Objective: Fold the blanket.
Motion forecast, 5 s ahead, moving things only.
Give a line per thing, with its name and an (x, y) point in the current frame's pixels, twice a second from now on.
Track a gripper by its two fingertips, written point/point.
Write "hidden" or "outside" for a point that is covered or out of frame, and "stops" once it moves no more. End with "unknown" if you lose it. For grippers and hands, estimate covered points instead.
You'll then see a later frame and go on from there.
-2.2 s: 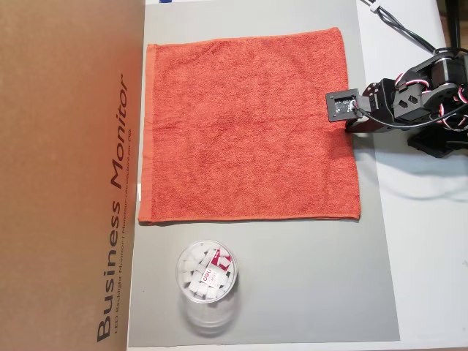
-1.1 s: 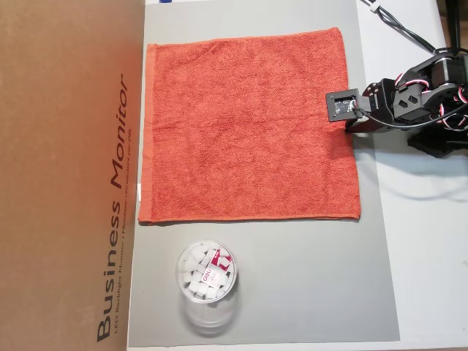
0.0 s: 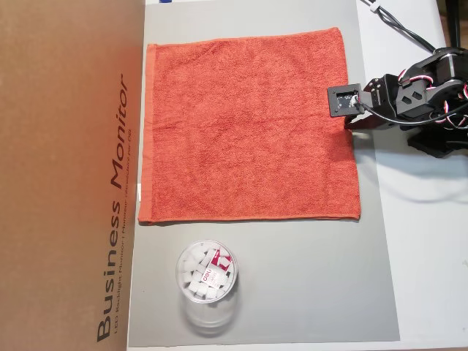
gripper: (344, 125)/(344, 125) (345, 118)/(345, 118) (342, 102)/(342, 102) (335, 76)/(335, 76) (337, 41)/(337, 41) (339, 19)/(339, 19) (352, 6)/(366, 1) (354, 2)/outside (340, 9)/(358, 5) (324, 26)/(341, 21) (327, 42)/(343, 35)

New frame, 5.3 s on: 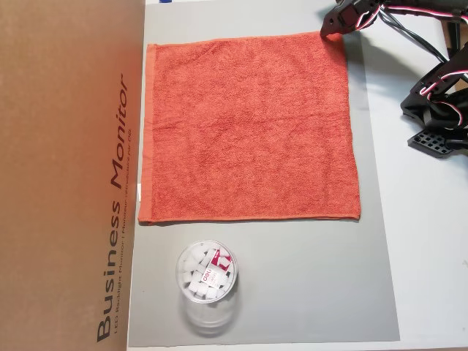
gripper: (320, 40)/(336, 34) (319, 42)/(333, 36) (318, 44)/(328, 40) (319, 45)/(324, 42) (322, 45)/(323, 45) (332, 45)/(333, 44) (324, 24)/(325, 23) (324, 32)/(338, 24) (347, 52)/(360, 43) (345, 56)/(359, 47) (337, 58)/(351, 49)

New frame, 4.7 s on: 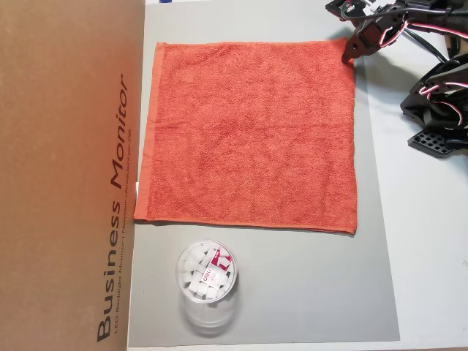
orange towel: (251, 135) (251, 135) (251, 135) (251, 134) (251, 129) (250, 124) (248, 123) (247, 123) (240, 129) (231, 138) (224, 146)
gripper: (343, 61)/(357, 52) (335, 56)/(344, 50) (336, 56)/(337, 56) (334, 48)/(335, 47) (323, 32)/(323, 32) (305, 14)/(306, 14) (285, 6)/(286, 6) (278, 22)/(278, 21) (245, 26)/(245, 26) (213, 66)/(213, 66) (184, 115)/(184, 114)

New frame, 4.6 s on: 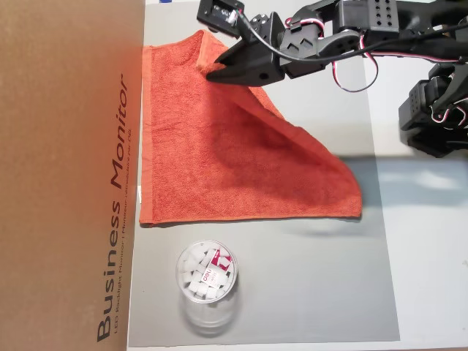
orange towel: (229, 140) (223, 147) (220, 150) (217, 153) stops
gripper: (207, 75)/(207, 74) (180, 125)/(180, 124) (170, 167)/(170, 166) (167, 188)/(167, 188) (174, 204)/(173, 203) (172, 195)/(172, 195) (172, 197)/(171, 196) (171, 203)/(167, 192) (176, 222)/(172, 210) (179, 224)/(173, 213) (188, 193)/(182, 181)

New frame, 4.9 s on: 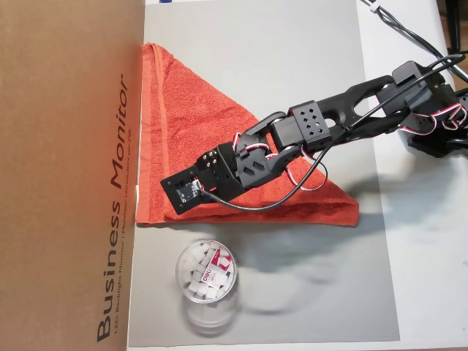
gripper: (184, 201)/(177, 189) (213, 173)/(207, 160) (253, 155)/(244, 137) (308, 137)/(287, 118) (345, 137)/(320, 132) (352, 160)/(328, 161) (358, 175)/(336, 180) (358, 180)/(336, 187) (347, 190)/(326, 197) (340, 196)/(325, 201) (337, 198)/(332, 200)

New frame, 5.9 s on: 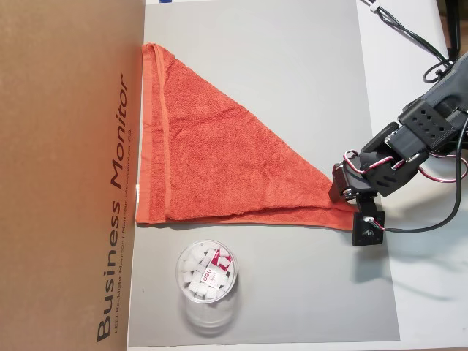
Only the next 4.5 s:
orange towel: (218, 155) (230, 156) (248, 155) (266, 155) (288, 156) (279, 151) (266, 147) (255, 139) (253, 129) (252, 122)
gripper: (336, 203)/(335, 203) (352, 190)/(351, 190) (372, 174)/(371, 174) (379, 169)/(378, 169) (404, 162)/(403, 161) (372, 137)/(371, 136) (336, 109)/(335, 108) (281, 69)/(280, 68) (250, 44)/(250, 42) (229, 36)/(229, 35)

